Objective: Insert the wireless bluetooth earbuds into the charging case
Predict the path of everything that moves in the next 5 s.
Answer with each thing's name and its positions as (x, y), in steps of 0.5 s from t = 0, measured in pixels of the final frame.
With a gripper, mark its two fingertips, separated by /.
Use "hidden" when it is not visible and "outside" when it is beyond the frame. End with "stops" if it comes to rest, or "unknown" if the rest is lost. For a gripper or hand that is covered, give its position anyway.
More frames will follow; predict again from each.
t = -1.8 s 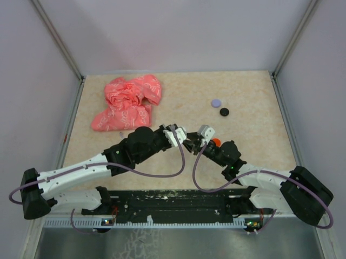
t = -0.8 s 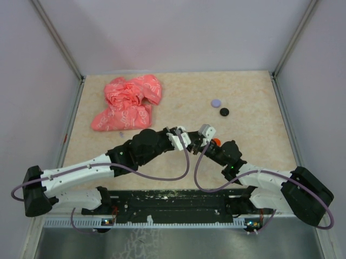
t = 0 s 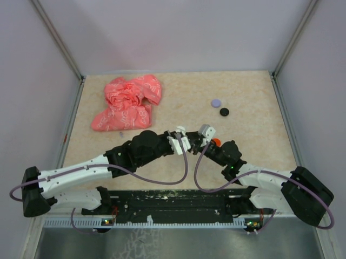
white round charging case: (181, 130) (181, 130) (182, 129) (182, 129) (183, 128) (181, 132) (175, 137) (173, 137) (178, 136) (194, 140) (207, 147)
robot's left gripper: (180, 134)/(181, 137) (177, 132)/(181, 140) (165, 124)/(179, 137) (165, 122)/(179, 133) (161, 119)/(175, 128) (158, 115)/(171, 126) (171, 126)/(176, 138) (174, 132)/(175, 144) (167, 126)/(174, 138) (136, 118)/(153, 124) (125, 119)/(143, 124)
robot's right gripper: (177, 136)/(179, 133) (177, 135)/(180, 132) (178, 133)/(181, 130) (178, 133)/(181, 130) (179, 132)/(181, 129) (178, 136)/(180, 132) (172, 142)/(173, 138) (170, 141)/(171, 137) (174, 137)/(176, 134) (193, 142)/(195, 141) (205, 151)/(208, 151)

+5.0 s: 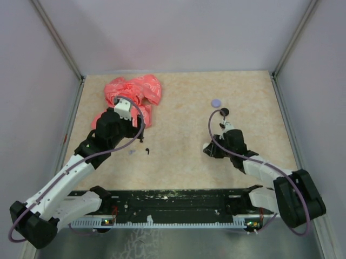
black round charging case: (224, 112) (224, 112) (224, 112) hidden hidden hidden hidden hidden hidden (177, 135) hidden
robot's left gripper: (125, 119)/(144, 124) (122, 120)/(141, 124) (121, 120)/(140, 124) (116, 119)/(135, 122) (115, 120)/(134, 121) (117, 121)/(135, 122) (119, 122)/(136, 123) (131, 124)/(146, 126) (142, 130)/(153, 131) (153, 133)/(158, 134) (163, 140)/(167, 140)
robot's right gripper: (205, 150)/(207, 150) (203, 146)/(206, 147) (204, 148)/(211, 149) (209, 123)/(221, 124) (218, 115)/(231, 116) (217, 112)/(229, 112) (218, 113)/(226, 112) (200, 122)/(207, 120) (182, 131)/(188, 125) (175, 140)/(177, 130) (166, 143)/(166, 133)

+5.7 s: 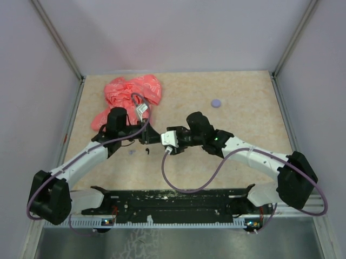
black round charging case: hidden (161, 138) (155, 129) (155, 129) (155, 130) (157, 132) (160, 135) (163, 137) (165, 139) (164, 137) (161, 132)
robot's left gripper: (165, 140)/(165, 140) (159, 138)/(159, 138) (153, 129)/(153, 129) (153, 128)/(153, 129) (153, 131)/(153, 131) (153, 131)/(155, 134) (156, 127)/(159, 134) (160, 129)/(163, 136) (164, 135)/(164, 138) (162, 133)/(163, 135) (157, 129)/(158, 132)
robot's right gripper: (165, 147)/(164, 136) (167, 150)/(169, 133) (161, 144)/(167, 133) (156, 136)/(160, 129) (157, 132)/(157, 130) (160, 133)/(160, 132) (162, 132)/(162, 130) (166, 137)/(166, 135) (168, 139)/(168, 137) (167, 139)/(169, 132) (170, 141)/(172, 131)

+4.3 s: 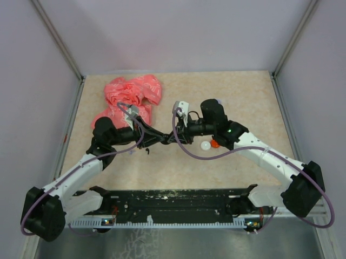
black round charging case: (165, 139) (162, 134) (161, 132) (161, 133) (162, 135) (162, 137) (162, 138) (165, 138) (173, 143) (179, 144) (180, 142)
robot's left gripper: (164, 135)/(164, 138) (158, 130)/(159, 133) (157, 129)/(158, 131) (159, 130)/(159, 132) (159, 130)/(159, 133) (159, 127)/(162, 138) (158, 123)/(162, 131) (153, 121)/(160, 127) (143, 132)/(155, 133) (141, 144)/(155, 143) (145, 147)/(153, 147)
robot's right gripper: (168, 139)/(168, 137) (171, 140)/(173, 131) (166, 138)/(167, 128) (160, 138)/(161, 131) (160, 137)/(160, 135) (160, 142)/(160, 139) (161, 145)/(161, 142) (163, 143)/(164, 140) (174, 150)/(175, 147) (178, 148)/(179, 145) (179, 147)/(180, 144)

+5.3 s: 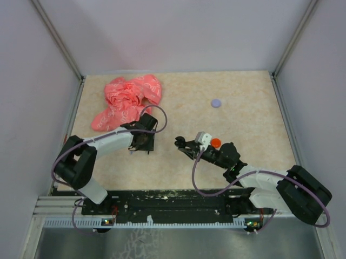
black round charging case: (180, 142) (180, 142) (180, 142) (179, 143) (176, 142) (175, 141) stops
black earbud: (148, 151) (148, 151) (150, 152) (156, 140) (162, 137) hidden hidden hidden hidden hidden hidden
robot's left gripper: (145, 149)/(152, 149) (147, 149)/(150, 149) (150, 148)/(152, 149) (155, 138)/(156, 139) (162, 131)/(163, 132) (168, 134)/(169, 135) (173, 136)/(174, 138) stops
robot's right gripper: (179, 146)/(180, 143) (179, 147)/(180, 144) (179, 146)/(180, 144) (178, 147)/(180, 144) (176, 146)/(177, 143) (171, 143)/(173, 140) stops

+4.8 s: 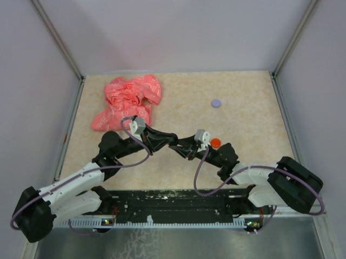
robot's left gripper: (173, 136)/(173, 138) (174, 136)/(174, 138) (174, 137)/(174, 139) (173, 135)/(176, 143) (173, 138)/(177, 149) (176, 139)/(179, 150) (173, 137)/(178, 149) (165, 133)/(174, 142) (165, 138)/(173, 142) (167, 140)/(172, 142) (167, 141)/(171, 143)

